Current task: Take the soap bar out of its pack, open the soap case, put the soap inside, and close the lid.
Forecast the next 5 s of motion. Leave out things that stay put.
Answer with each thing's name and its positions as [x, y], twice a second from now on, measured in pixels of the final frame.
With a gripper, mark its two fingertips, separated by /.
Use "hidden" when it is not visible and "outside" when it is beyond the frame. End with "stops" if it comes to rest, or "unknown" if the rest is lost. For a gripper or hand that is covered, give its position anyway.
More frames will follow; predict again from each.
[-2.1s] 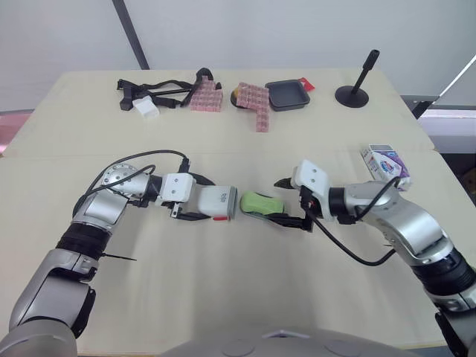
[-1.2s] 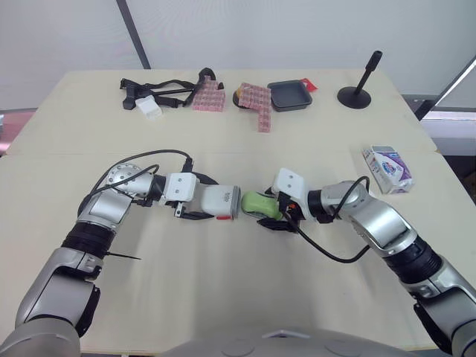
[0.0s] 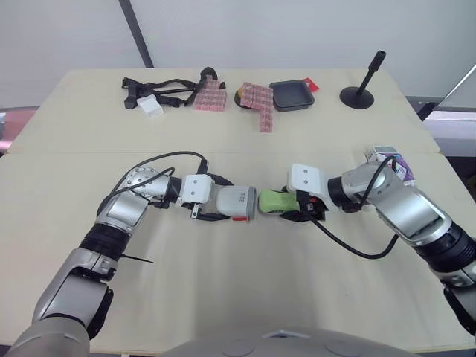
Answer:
green soap bar: [279, 202] [276, 204] [276, 203] [278, 203] [269, 205] [266, 203] [266, 201] [269, 191] [273, 185] [277, 185] [280, 185]
grey soap case with red latch: [237, 202] [244, 203] [254, 205] [261, 205] [262, 205] [261, 203] [261, 202] [263, 192] [266, 186] [269, 187] [273, 187]
grey inner soap tray: [280, 205] [277, 207] [277, 206] [280, 205] [271, 207] [268, 205] [267, 203] [270, 193] [274, 186] [279, 187] [282, 187]
left gripper: [234, 186]/[231, 217] [242, 186]/[239, 218] [253, 187]/[250, 219] [259, 187]/[257, 220] [259, 187]/[257, 220] [259, 186]/[256, 218] [258, 185]/[257, 217] [259, 175]/[260, 207] [262, 169]/[263, 203] [265, 169]/[267, 205] [268, 169]/[270, 205]
right gripper: [281, 190]/[279, 216] [280, 193]/[277, 219] [278, 191]/[275, 218] [284, 189]/[282, 218] [296, 196]/[295, 222] [292, 199]/[291, 213] [289, 200]/[287, 205] [304, 200]/[299, 210] [305, 198]/[299, 206] [293, 195]/[287, 196] [283, 198]/[276, 196]

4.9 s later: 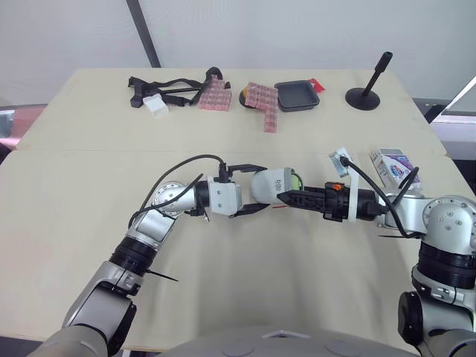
green soap bar: [280, 184] [283, 187] [281, 185] [285, 183] [285, 184] [295, 190] [301, 193] stops
grey soap case with red latch: [272, 187] [274, 190] [274, 187] [277, 184] [277, 186] [285, 192] [294, 195] [298, 194] stops
grey inner soap tray: [282, 186] [284, 189] [283, 187] [287, 184] [288, 186] [296, 191] [302, 194] [302, 193] [302, 192] stops
left gripper: [268, 168]/[270, 205] [270, 172]/[271, 208] [269, 169]/[271, 205] [273, 166]/[274, 202] [273, 168]/[274, 203] [263, 163]/[266, 199] [264, 164]/[269, 200] [279, 170]/[284, 206] [292, 175]/[296, 211] [294, 175]/[298, 210] [296, 174]/[299, 208]
right gripper: [284, 198]/[277, 196] [280, 199]/[273, 196] [277, 201]/[269, 199] [279, 197]/[271, 193] [280, 199]/[273, 195] [289, 202]/[282, 202] [297, 200]/[291, 207] [300, 193]/[297, 208] [303, 187]/[302, 210] stops

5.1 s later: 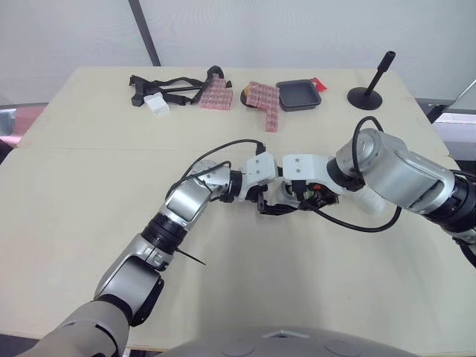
green soap bar: [298, 192] [298, 191] [295, 191] [281, 193] [270, 201] [259, 209] [259, 213] [260, 214] [260, 215] [261, 215] [265, 216]
grey soap case with red latch: [297, 193] [297, 193] [294, 192] [280, 195] [269, 203] [259, 211] [258, 214] [259, 216] [260, 216] [260, 216] [264, 218]
grey inner soap tray: [298, 191] [298, 190] [295, 190] [281, 192] [270, 200] [259, 207] [259, 211] [260, 213] [260, 213] [261, 213] [265, 215]
white soap case lid: [369, 199] [369, 199] [369, 199] hidden hidden [361, 196] stops
left gripper: [296, 174]/[300, 208] [299, 181]/[300, 202] [294, 180]/[296, 202] [277, 181]/[281, 205] [267, 189]/[271, 213] [256, 197]/[260, 222] [255, 201]/[259, 227] [257, 202]/[260, 228] [257, 203]/[261, 228] [258, 203]/[262, 229] [261, 204]/[265, 230]
right gripper: [300, 186]/[298, 208] [299, 185]/[297, 206] [297, 182]/[293, 208] [292, 180]/[283, 214] [289, 188]/[281, 223] [286, 196]/[279, 231] [297, 194]/[287, 228] [352, 187]/[333, 216] [385, 202]/[362, 225] [418, 217]/[390, 234] [401, 195]/[380, 217]

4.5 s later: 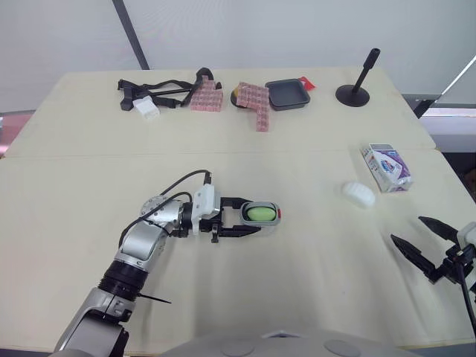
grey soap case with red latch: [260, 216] [264, 218] [267, 218] [267, 218] [268, 218] [268, 217] [268, 216] [269, 213] [273, 209] [276, 204] [276, 203]
white soap case lid: [359, 195] [362, 196] [364, 197] [364, 197] [364, 197] [364, 197] [355, 189] [330, 181] [307, 187] [283, 194] [277, 195]
left gripper: [258, 203]/[262, 229] [261, 204]/[265, 230] [264, 204]/[267, 230] [264, 204]/[268, 230] [265, 203]/[269, 230] [265, 203]/[269, 229] [266, 202]/[269, 227] [267, 199]/[271, 224] [270, 196]/[274, 220] [273, 192]/[278, 216] [274, 191]/[279, 215]
right gripper: [418, 217]/[390, 234] [401, 195]/[380, 217] [386, 182]/[369, 205] [375, 184]/[360, 206] [372, 186]/[357, 208] [371, 186]/[358, 205] [361, 178]/[351, 197] [336, 169]/[329, 191] [310, 174]/[306, 198] [284, 178]/[284, 205] [278, 179]/[279, 206]

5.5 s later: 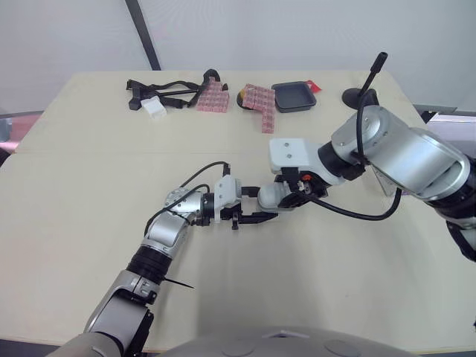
right gripper: [276, 179]/[277, 206] [276, 179]/[278, 206] [279, 181]/[281, 215] [283, 182]/[283, 225] [299, 182]/[295, 218] [316, 182]/[307, 210] [318, 193]/[313, 209] [321, 203]/[319, 208] [321, 196]/[320, 199] [306, 190]/[304, 193] [293, 191]/[292, 194]

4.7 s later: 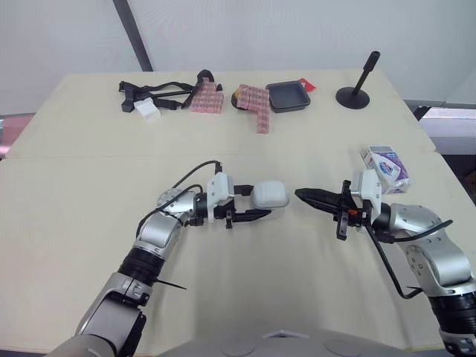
right gripper: [296, 190]/[295, 193] [291, 192]/[290, 195] [290, 190]/[289, 193] [293, 181]/[292, 184] [286, 176]/[285, 179] [270, 179]/[269, 182] [267, 181]/[266, 184] [266, 181]/[266, 184] [267, 182]/[266, 185] [285, 176]/[282, 187] [297, 188]/[291, 219]

